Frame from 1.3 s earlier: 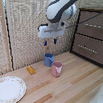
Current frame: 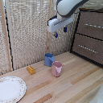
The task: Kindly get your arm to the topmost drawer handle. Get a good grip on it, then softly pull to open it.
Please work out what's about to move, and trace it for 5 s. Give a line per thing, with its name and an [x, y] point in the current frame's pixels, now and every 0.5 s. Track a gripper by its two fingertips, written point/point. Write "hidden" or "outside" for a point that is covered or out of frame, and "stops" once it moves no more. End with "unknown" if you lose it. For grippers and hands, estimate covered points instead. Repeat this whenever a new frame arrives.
gripper: [64, 32]/[57, 36] [66, 32]/[59, 37] [68, 31]/[62, 38] [69, 30]/[64, 38] [71, 29]/[67, 38] [76, 26]/[73, 35] [84, 24]/[80, 33] [93, 22]/[89, 32] [101, 21]/[96, 31] [96, 23]/[92, 32] [94, 25]/[93, 28]

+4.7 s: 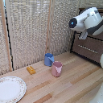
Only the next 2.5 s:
brown fabric drawer with rope handle: [93, 25] [93, 25] [91, 27] [89, 29] [87, 31] [87, 31]
gripper: [95, 24]/[91, 32] [93, 26]/[92, 27] [87, 27]/[87, 29] [84, 28]/[84, 30] [81, 30]/[81, 32] [80, 29]/[79, 34]

